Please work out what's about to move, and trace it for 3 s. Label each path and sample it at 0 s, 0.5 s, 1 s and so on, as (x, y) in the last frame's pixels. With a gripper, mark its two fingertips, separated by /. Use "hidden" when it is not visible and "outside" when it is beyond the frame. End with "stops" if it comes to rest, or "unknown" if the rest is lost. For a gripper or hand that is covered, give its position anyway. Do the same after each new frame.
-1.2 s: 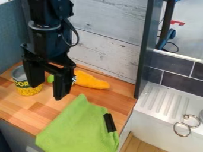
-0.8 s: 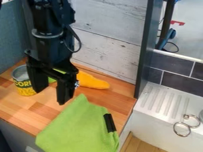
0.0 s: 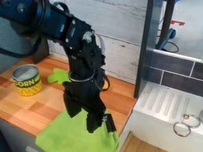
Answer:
green cloth: (80, 131) (80, 131) (79, 129) (74, 123) (65, 117) (55, 115) (49, 116)
black robot gripper: (72, 117)/(91, 132) (74, 129)/(91, 145) (72, 133)/(88, 148) (67, 125)/(84, 138) (59, 115)/(75, 125) (49, 112)/(65, 122) (43, 113)/(58, 124)

